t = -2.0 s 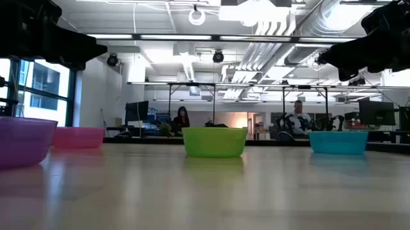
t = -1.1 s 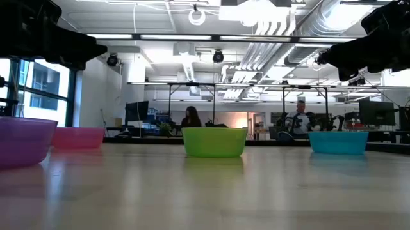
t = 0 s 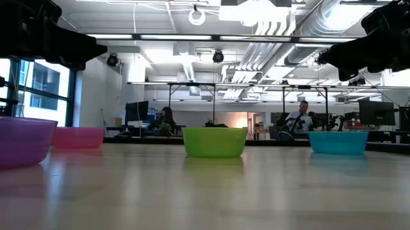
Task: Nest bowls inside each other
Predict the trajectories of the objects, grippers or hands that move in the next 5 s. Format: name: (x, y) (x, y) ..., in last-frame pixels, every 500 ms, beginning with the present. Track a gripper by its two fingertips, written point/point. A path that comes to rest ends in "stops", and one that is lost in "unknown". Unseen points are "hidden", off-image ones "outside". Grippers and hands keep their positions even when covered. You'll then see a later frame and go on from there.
robot's left gripper: (107, 49)/(97, 42) (106, 48)/(96, 40) (108, 51)/(98, 40) (110, 54)/(105, 45) (110, 54)/(105, 45) (110, 52)/(104, 42) (110, 45)/(104, 30) (109, 45)/(103, 29) (110, 42)/(105, 25) (110, 47)/(105, 33) (110, 53)/(109, 38)
robot's right gripper: (329, 52)/(320, 58) (329, 52)/(320, 58) (329, 52)/(320, 58) (329, 52)/(320, 58) (329, 53)/(320, 58) (328, 52)/(320, 59) (321, 27)/(316, 38) outside (327, 9)/(320, 22) outside/(323, 11) outside

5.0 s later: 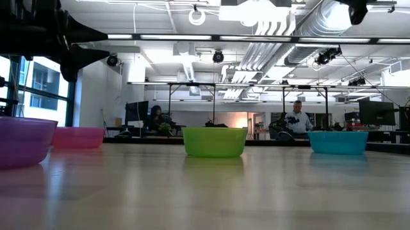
robot's left gripper: (110, 53)/(109, 38) (110, 60)/(109, 46) stops
robot's right gripper: outside (303, 39)/(310, 44) (319, 72)/(328, 73) (337, 85)/(344, 85) (336, 99)/(342, 97) (325, 108)/(325, 108) (321, 110)/(320, 111) (326, 125)/(324, 126) (320, 131)/(318, 132) (317, 132)/(315, 133) (320, 133)/(317, 135)

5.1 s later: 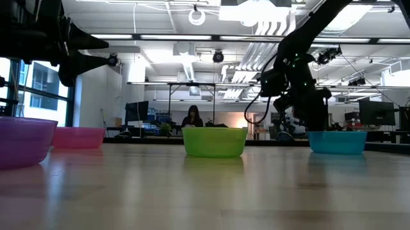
blue plastic bowl: (337, 142) (332, 142) (319, 138) (300, 120) (279, 95) (268, 84) (252, 81) (234, 80) (217, 84) (211, 101) (215, 114)
robot's right gripper: (322, 136)/(319, 138) (323, 140)/(323, 140) (321, 140)/(321, 140) (298, 119)/(298, 119) (285, 97)/(285, 97) (284, 92)/(284, 92) (273, 87)/(273, 87) (251, 95)/(251, 95) (241, 98)/(241, 98) (238, 107)/(238, 107) (243, 114)/(243, 114)

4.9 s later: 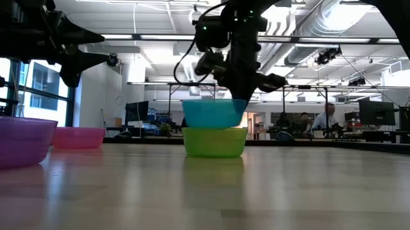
blue plastic bowl: (214, 114) (217, 118) (211, 114) (214, 124) (217, 123) (215, 133) (212, 136) stops
robot's right gripper: (243, 114)/(243, 114) (244, 115)/(244, 115) (236, 113)/(237, 114) (236, 113)/(242, 115) (243, 114)/(244, 115) (243, 124)/(243, 125) (234, 126)/(240, 128) (228, 111)/(240, 116) (230, 112)/(235, 113) (211, 108)/(217, 112) (169, 42)/(170, 52)

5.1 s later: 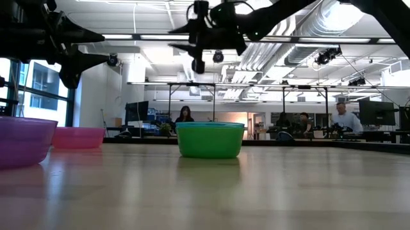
robot's right gripper: (168, 32)/(168, 42) (175, 22)/(174, 29) (202, 83)/(205, 89) (225, 109)/(231, 112) (233, 114)/(238, 116) (237, 118)/(243, 120) (232, 127)/(238, 129) (233, 128)/(238, 129) (231, 135)/(235, 137) (232, 136)/(232, 136) (233, 126)/(233, 126)

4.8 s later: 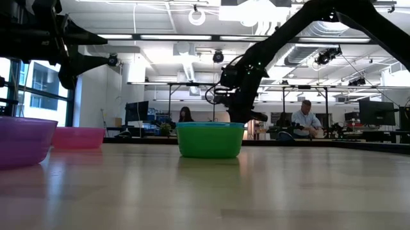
orange plastic bowl: hidden hidden (220, 98) (216, 97) (212, 95) (212, 99) (212, 116) (212, 128) (213, 130) (211, 133) (211, 133)
robot's left gripper: (110, 60)/(108, 43) (110, 62)/(109, 46) (111, 64)/(109, 48) (111, 64)/(109, 47) (111, 64)/(109, 47) (111, 63)/(109, 47) (111, 63)/(109, 47) (111, 63)/(109, 47) (111, 63)/(108, 46) (111, 63)/(109, 47) (98, 95)/(103, 87)
robot's right gripper: (232, 134)/(232, 134) (239, 116)/(239, 116) (235, 102)/(235, 102) (230, 98)/(230, 98) (231, 98)/(231, 98) (232, 100)/(232, 100) (231, 116)/(231, 116) (231, 122)/(231, 122) (232, 127)/(233, 127) (225, 110)/(233, 113) (219, 54)/(225, 60)

